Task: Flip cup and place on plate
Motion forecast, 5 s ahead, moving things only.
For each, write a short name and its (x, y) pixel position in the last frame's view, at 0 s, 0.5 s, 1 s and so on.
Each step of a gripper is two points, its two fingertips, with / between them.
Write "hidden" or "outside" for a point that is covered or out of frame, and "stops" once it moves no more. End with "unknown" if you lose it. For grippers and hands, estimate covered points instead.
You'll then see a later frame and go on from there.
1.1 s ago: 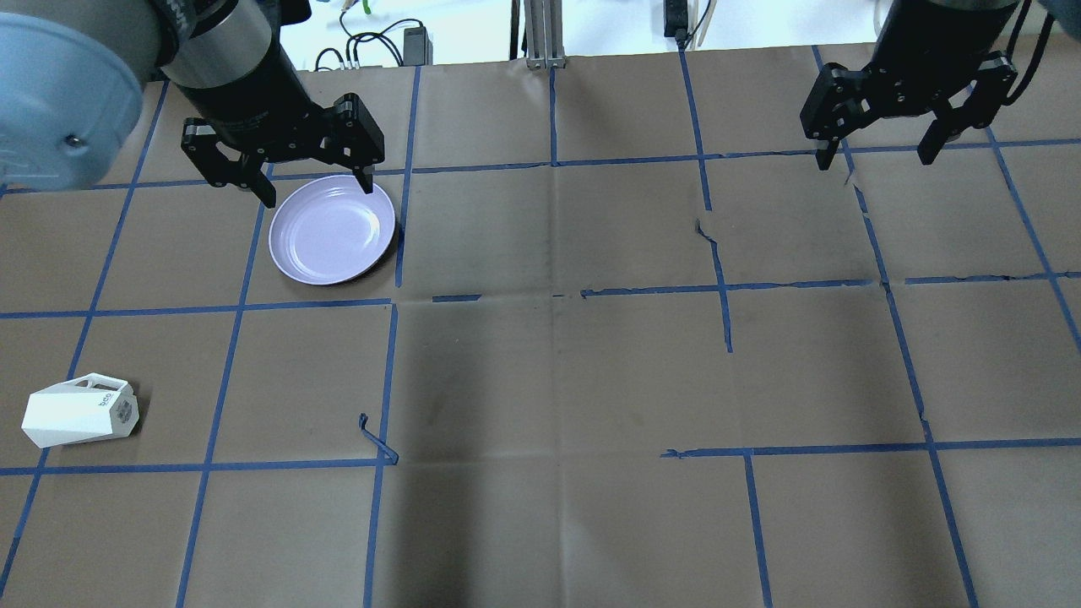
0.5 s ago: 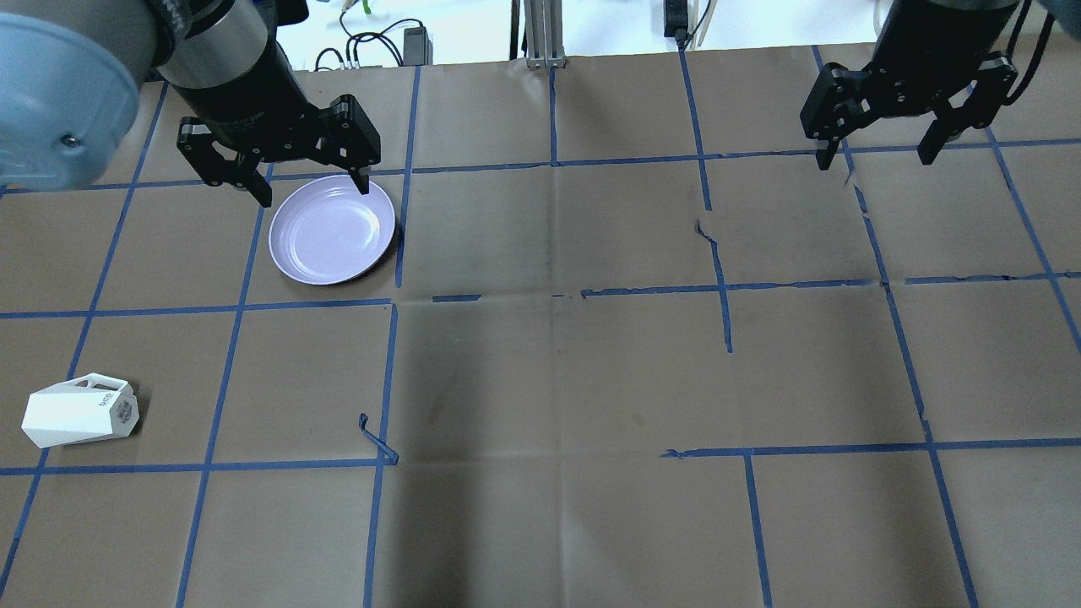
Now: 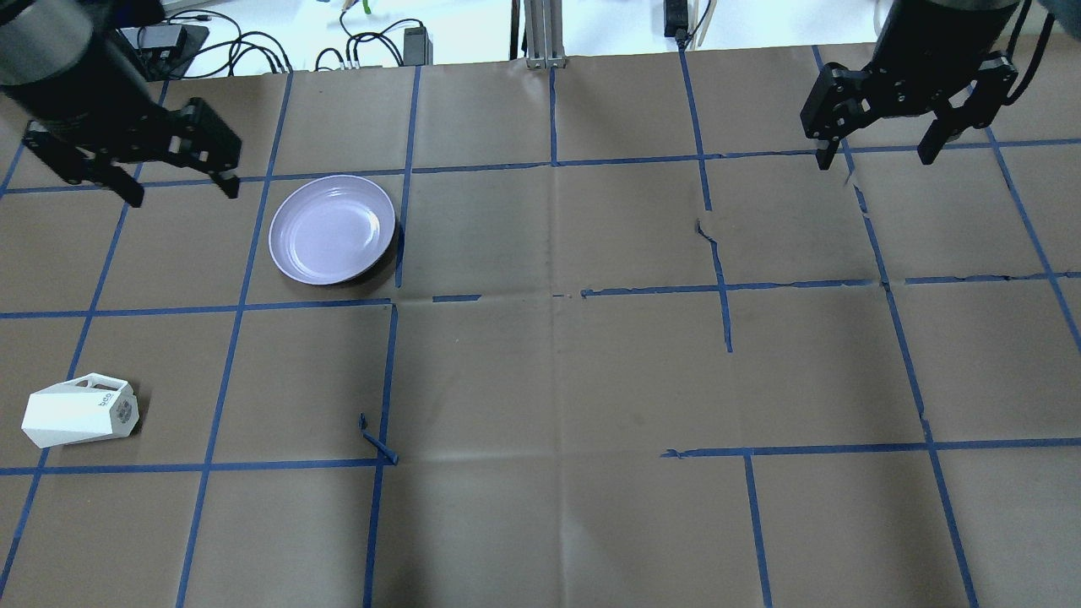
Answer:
white faceted cup: (79, 410) (79, 410) (79, 410) (79, 410) (79, 410) (79, 410) (79, 410) (79, 410) (79, 410) (70, 405) (33, 378)
robot's left gripper: (138, 199)/(226, 191) outside outside outside outside outside (28, 418)/(5, 409) (51, 413)/(16, 398) (55, 407)/(32, 398) (41, 399)/(39, 398) outside

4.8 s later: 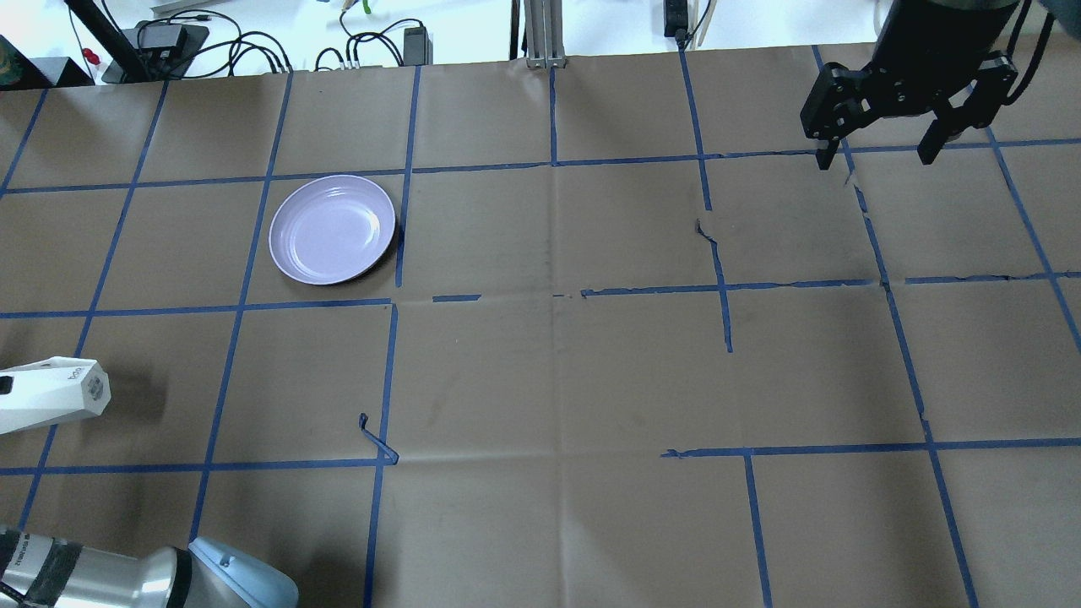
white faceted cup: (47, 393) (14, 355) (1, 320) (33, 236) (166, 164) (239, 154) (284, 178) (312, 210) (323, 216) stops
robot's left gripper: (11, 386)/(9, 385) outside outside (30, 183)/(32, 182) (191, 130)/(194, 130) (273, 138)/(276, 138) (313, 173)/(315, 173) (332, 197)/(334, 198) (323, 197)/(346, 200) (279, 171)/(341, 177) (252, 189)/(331, 186)

